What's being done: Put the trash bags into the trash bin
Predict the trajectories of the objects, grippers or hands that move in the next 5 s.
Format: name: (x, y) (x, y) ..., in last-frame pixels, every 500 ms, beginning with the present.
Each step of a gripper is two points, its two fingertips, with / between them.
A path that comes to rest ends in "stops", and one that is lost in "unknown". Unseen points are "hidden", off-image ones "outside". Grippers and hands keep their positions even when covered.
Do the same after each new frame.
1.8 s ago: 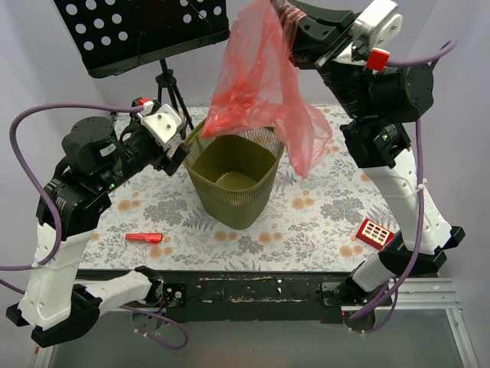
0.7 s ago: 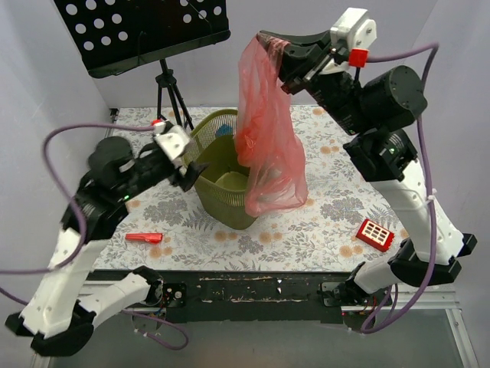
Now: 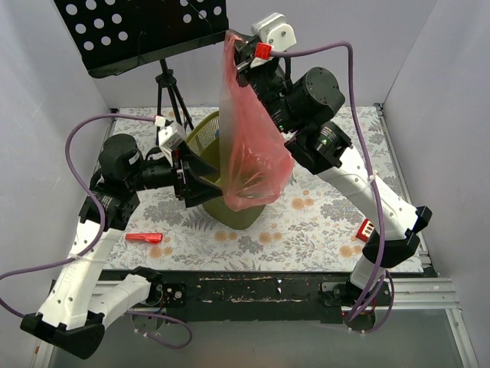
red translucent trash bag: (252, 136) (243, 132) (241, 134) (237, 132) (231, 128) (223, 129) (230, 143) (232, 137) stops
robot's left gripper: (219, 171)/(225, 191) (205, 185)/(213, 209) (212, 172)/(218, 181) (194, 160)/(195, 162) (175, 118)/(177, 119) (182, 106)/(183, 107) (195, 108)/(197, 109) (187, 99)/(189, 100) (191, 127)/(193, 128) (172, 137)/(178, 140) (175, 102)/(194, 120)
robot's right gripper: (229, 30)/(229, 30) (229, 27)/(229, 27) (223, 36)/(223, 36) (258, 46)/(258, 46) (300, 70)/(300, 70) (296, 103)/(296, 103) (289, 120)/(289, 120) (285, 123)/(285, 123) (281, 138)/(281, 138) (286, 151)/(289, 150) (287, 142)/(290, 140)

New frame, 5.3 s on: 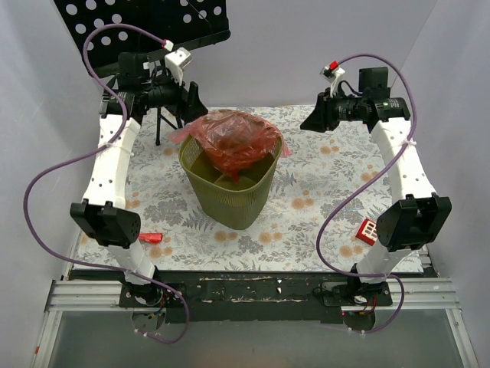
red translucent trash bag: (233, 140) (233, 140) (233, 140) (225, 143) (225, 147) (225, 148) (223, 147) (226, 149) (230, 151) (230, 157) (230, 157)
robot's left gripper: (194, 99)/(209, 111) (205, 113)/(214, 118) (212, 122)/(212, 123) (196, 147)/(196, 149) (197, 156)/(198, 158) (195, 148)/(196, 150) (191, 147)/(192, 149) (188, 160)/(188, 162) (191, 185)/(191, 187) (196, 193)/(196, 195) (194, 188)/(194, 190)
robot's right gripper: (299, 127)/(303, 124) (299, 129)/(302, 126) (298, 128)/(301, 125) (269, 153)/(270, 135) (239, 137)/(239, 119) (231, 143)/(229, 125) (232, 131)/(232, 130) (247, 162)/(247, 162) (255, 182)/(255, 182) (259, 198)/(259, 198) (264, 198)/(264, 193)

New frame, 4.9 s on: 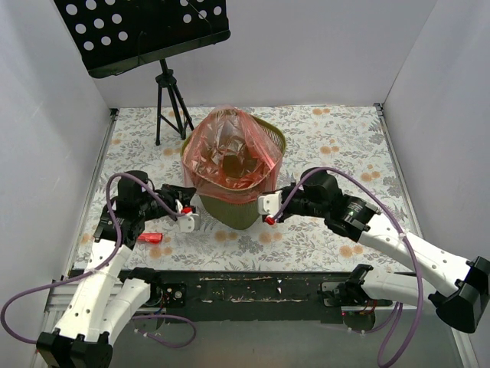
robot's left gripper: (194, 189)/(194, 190) (179, 182)/(185, 199) (185, 146)/(197, 153) (186, 147)/(188, 148) (186, 137)/(187, 138) (183, 135)/(185, 136) (176, 135)/(177, 136) (174, 136)/(182, 138) (188, 127)/(197, 130) (199, 122)/(202, 123) (201, 119)/(202, 120)
robot's right gripper: (264, 197)/(264, 194) (284, 188)/(287, 175) (248, 156)/(254, 143) (264, 138)/(264, 138) (284, 118)/(284, 118) (280, 132)/(282, 130) (279, 142)/(284, 134) (261, 117)/(266, 108) (242, 112)/(246, 104) (240, 109)/(242, 105) (240, 107)/(244, 101)

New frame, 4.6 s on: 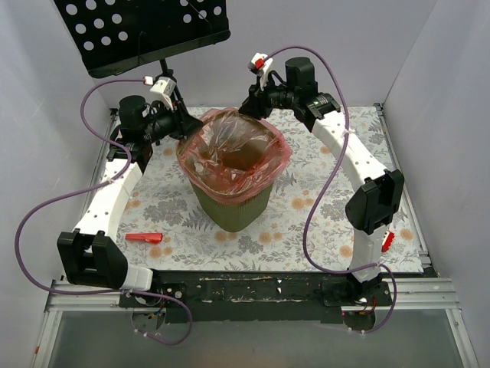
robot's left gripper: (199, 121)/(203, 122) (201, 119)/(202, 120) (202, 119)/(203, 119) (199, 119)/(200, 119) (202, 116)/(203, 115) (201, 126)/(205, 119) (191, 122)/(192, 119) (166, 132)/(168, 126) (163, 148)/(163, 140) (176, 163)/(176, 158) (181, 165)/(181, 164)
robot's right gripper: (239, 110)/(243, 105) (239, 109)/(242, 103) (238, 108)/(239, 106) (240, 105)/(240, 105) (236, 111)/(236, 111) (234, 114)/(234, 114) (232, 121)/(232, 121) (237, 129)/(241, 126) (263, 95)/(271, 88) (275, 113)/(283, 105) (275, 116)/(282, 108)

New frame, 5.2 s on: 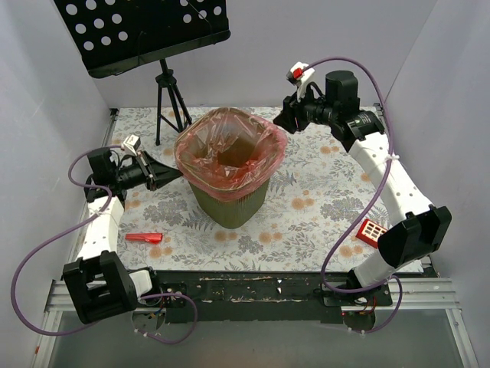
robot's left gripper: (183, 172)/(183, 172) (186, 176)/(186, 175) (184, 162)/(184, 161) (184, 166)/(184, 165) (184, 165)/(184, 164) (186, 172)/(186, 171) (183, 174)/(183, 173) (182, 176)/(183, 174) (184, 173)/(185, 171) (187, 173)/(188, 171) (176, 165)/(180, 158)
robot's right gripper: (274, 120)/(281, 113) (275, 136)/(282, 129) (296, 147)/(302, 137) (283, 163)/(286, 151) (278, 155)/(278, 154) (280, 171)/(280, 171) (284, 170)/(286, 168) (269, 109)/(272, 103) (221, 157)/(221, 157) (226, 176)/(228, 164) (226, 147)/(232, 125)

